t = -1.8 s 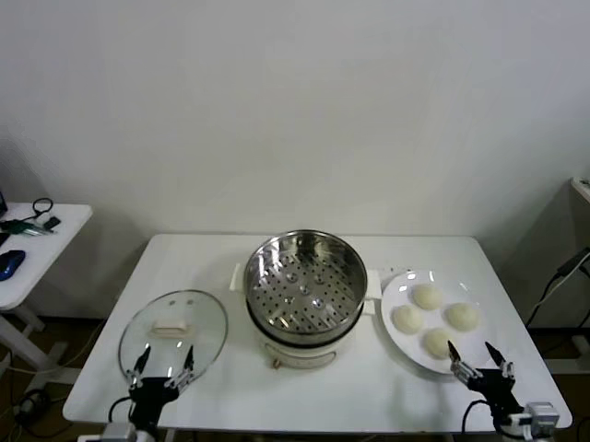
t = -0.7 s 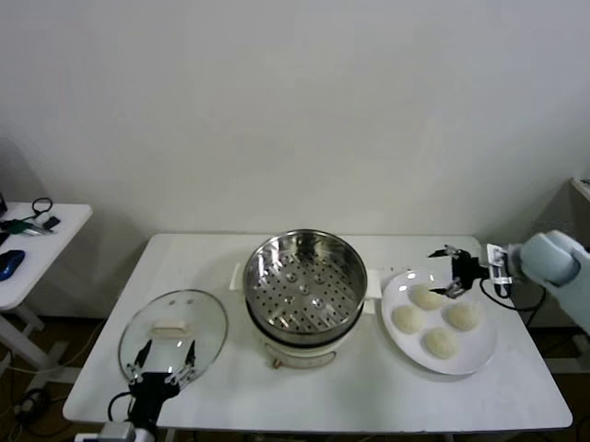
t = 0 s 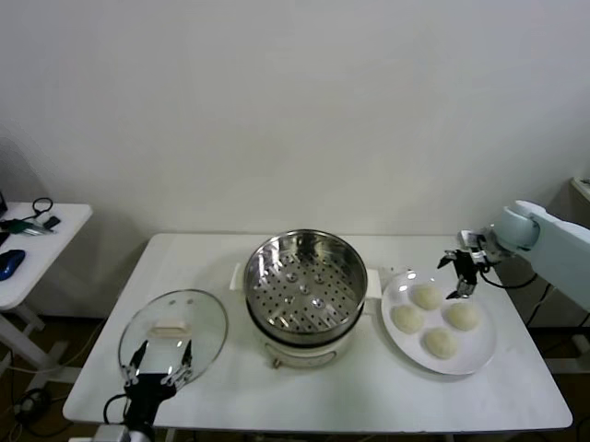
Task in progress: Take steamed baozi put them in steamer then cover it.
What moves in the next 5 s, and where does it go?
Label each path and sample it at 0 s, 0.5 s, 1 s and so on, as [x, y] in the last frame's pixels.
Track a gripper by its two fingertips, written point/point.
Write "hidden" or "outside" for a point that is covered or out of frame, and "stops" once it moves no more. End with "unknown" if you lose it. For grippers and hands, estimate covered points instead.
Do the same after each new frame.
white baozi: [427, 296] [427, 296] [426, 295] [409, 263] [367, 227] [317, 246] [312, 254] [307, 262] stops
robot's right gripper: [439, 275]/[446, 305] [427, 281]/[433, 310] [427, 284]/[432, 308] [412, 253]/[421, 274] [331, 217]/[353, 235] [299, 252]/[325, 259] [296, 259]/[321, 265] [298, 237]/[330, 250] [385, 223]/[404, 253] [420, 281]/[428, 315] [418, 299]/[423, 331]

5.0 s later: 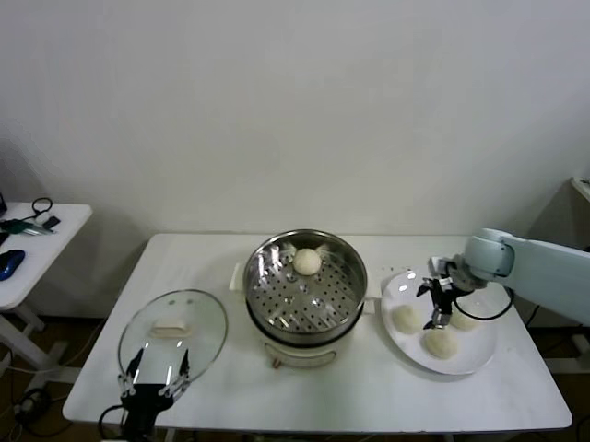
white baozi: [407, 319] [407, 319] [406, 302] [360, 259] [308, 245] [277, 277] [273, 283] stops
white baozi: [441, 343] [441, 343] [441, 343] [441, 343] [441, 343] [441, 343] [441, 343] [441, 343] [441, 343] [441, 343] [429, 330]
robot's right gripper: [418, 299]/[423, 331] [407, 303]/[410, 330] [406, 290]/[409, 312] [366, 220]/[370, 244] [292, 243]/[296, 268] [274, 268]/[278, 292] [273, 261]/[279, 295] [371, 244]/[383, 278] [435, 293]/[446, 329] [441, 317]/[449, 352] [441, 324]/[447, 357]

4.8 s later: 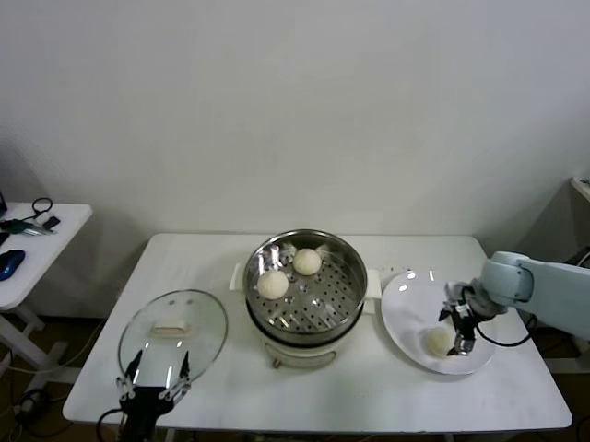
white baozi: [441, 343] [412, 310] [383, 277] [354, 245] [327, 282] [305, 311] stops
robot's right gripper: [442, 322]/[449, 356] [439, 327]/[445, 355] [419, 270]/[430, 296] [335, 244]/[362, 264] [301, 291]/[332, 299] [290, 311]/[320, 316] [296, 288]/[333, 297] [393, 233]/[420, 261] [453, 271]/[467, 303] [464, 294]/[474, 326] [462, 301]/[470, 330]

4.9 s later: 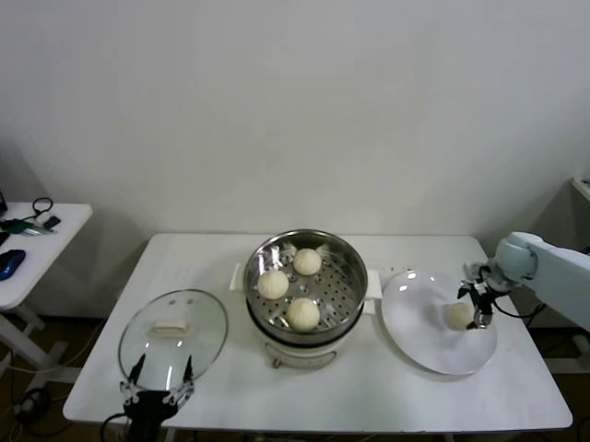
white baozi: [463, 316] [427, 288] [392, 259] [362, 253] [339, 281] [334, 285] stops
robot's left gripper: [144, 353]/[189, 353] [144, 351]/[189, 352] [148, 348]/[193, 350] [145, 347]/[191, 348] [141, 347]/[187, 348] [140, 346]/[186, 347] [134, 343]/[181, 342] [132, 332]/[179, 332] [133, 330]/[179, 331] [105, 325]/[155, 329] [135, 322]/[164, 335]
robot's right gripper: [462, 300]/[470, 331] [462, 301]/[468, 324] [413, 238]/[420, 263] [346, 246]/[355, 273] [339, 269]/[347, 295] [331, 267]/[340, 299] [338, 226]/[341, 262] [390, 179]/[369, 208] [438, 199]/[407, 215] [489, 290]/[454, 293] [480, 332]/[445, 331]

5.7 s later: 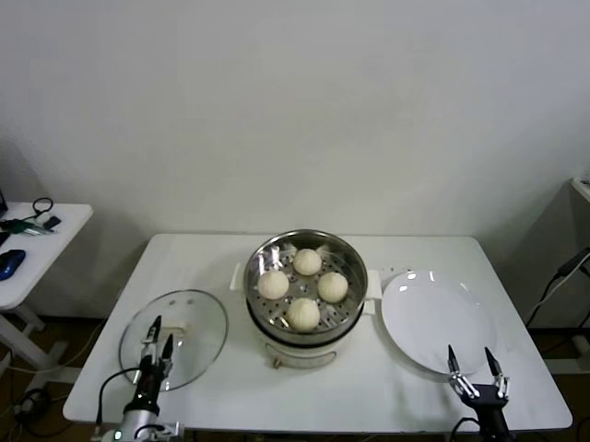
glass lid with white handle: [173, 340] [173, 337] [171, 331] [161, 313] [157, 292] [186, 267] [256, 270] [298, 272] [306, 280] stops
robot's left gripper: [160, 316]/[172, 333] [160, 303]/[169, 320] [166, 311]/[169, 317] [164, 309]/[165, 311] [144, 265]/[146, 267] [174, 238]/[175, 240] [249, 240]/[250, 242] [297, 238]/[297, 241] [304, 249]/[304, 252] [303, 252]/[303, 254] [303, 256]/[303, 262]
robot's right gripper: [484, 353]/[447, 351] [483, 358]/[446, 355] [484, 356]/[447, 352] [486, 355]/[448, 351] [493, 353]/[454, 349] [488, 348]/[449, 344] [487, 344]/[448, 341] [492, 345]/[453, 340] stops

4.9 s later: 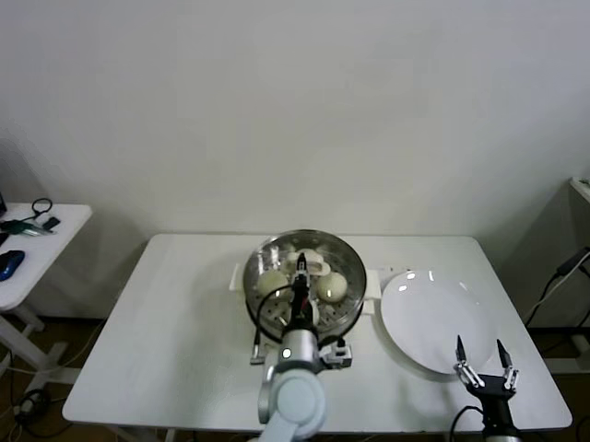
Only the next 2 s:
robot's left gripper: [302, 255]/[302, 258] [301, 250]/[306, 268] [245, 249]/[274, 273] [153, 287]/[196, 296] [148, 317]/[188, 320]
robot's right gripper: [496, 346]/[456, 341] [494, 346]/[454, 342] [493, 346]/[453, 340] [480, 352]/[442, 348] [476, 351]/[438, 348]

